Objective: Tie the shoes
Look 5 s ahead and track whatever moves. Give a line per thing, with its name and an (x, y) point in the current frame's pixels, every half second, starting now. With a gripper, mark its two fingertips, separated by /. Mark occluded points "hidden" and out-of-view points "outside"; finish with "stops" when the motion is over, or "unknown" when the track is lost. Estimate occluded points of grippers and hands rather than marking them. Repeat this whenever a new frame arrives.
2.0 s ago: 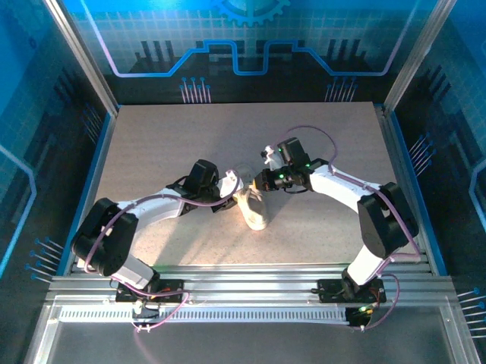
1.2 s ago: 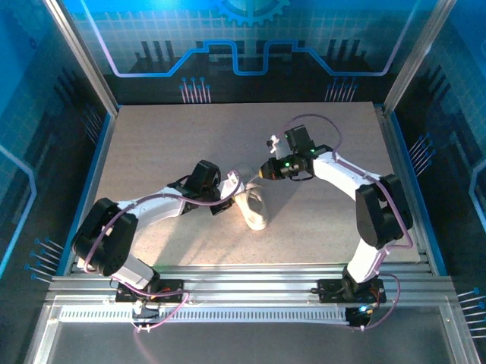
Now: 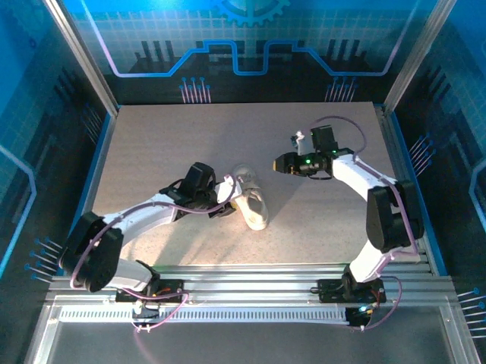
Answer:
robot's left gripper: (231, 194)/(235, 205) (223, 177)/(226, 192) (233, 163)/(231, 180) (237, 172)/(234, 187) (240, 180)/(239, 185) (236, 190)/(236, 190) (235, 197)/(235, 197) (232, 194)/(232, 194) (230, 195)/(230, 195) (228, 197)/(228, 197) (226, 194)/(226, 202)
robot's right gripper: (274, 167)/(283, 169) (268, 179)/(275, 182) (262, 185)/(269, 187) (260, 184)/(265, 186) (263, 184)/(263, 184) (267, 179)/(267, 179) (272, 188)/(272, 188) (275, 186)/(275, 186) (277, 183)/(277, 183) (282, 184)/(282, 184) (284, 182)/(284, 182)

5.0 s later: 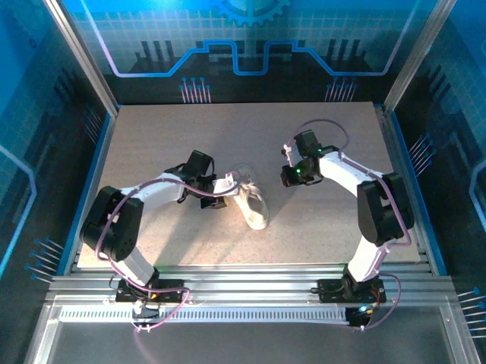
robot's left gripper: (226, 194)/(226, 202) (220, 182)/(223, 196) (232, 183)/(234, 194) (235, 179)/(237, 189) (237, 186)/(237, 186) (234, 190)/(234, 190) (231, 199)/(231, 199) (229, 197)/(231, 203) (221, 176)/(223, 190) (236, 162)/(234, 175) (245, 174)/(241, 189)
robot's right gripper: (284, 181)/(284, 181) (256, 172)/(266, 171) (250, 180)/(259, 181) (248, 179)/(256, 180) (251, 179)/(251, 179) (255, 166)/(255, 166) (259, 168)/(259, 168) (260, 166)/(268, 166) (267, 165)/(276, 167) (261, 181)/(270, 184) (257, 184)/(265, 188)

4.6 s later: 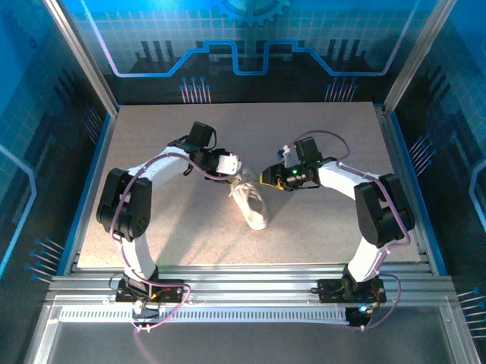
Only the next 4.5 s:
robot's left gripper: (236, 165)/(234, 178) (245, 174)/(241, 188) (241, 189)/(241, 189) (235, 194)/(235, 194) (230, 197)/(230, 197) (229, 199)/(229, 199) (223, 190)/(224, 207) (185, 157)/(204, 179) (153, 181)/(181, 184) (153, 184)/(179, 183)
robot's right gripper: (261, 181)/(270, 185) (257, 186)/(264, 189) (261, 184)/(261, 184) (265, 182)/(265, 182) (269, 185)/(269, 185) (273, 187)/(273, 187) (275, 177)/(285, 178) (311, 152)/(333, 152) (313, 178)/(337, 177) (315, 180)/(339, 178)

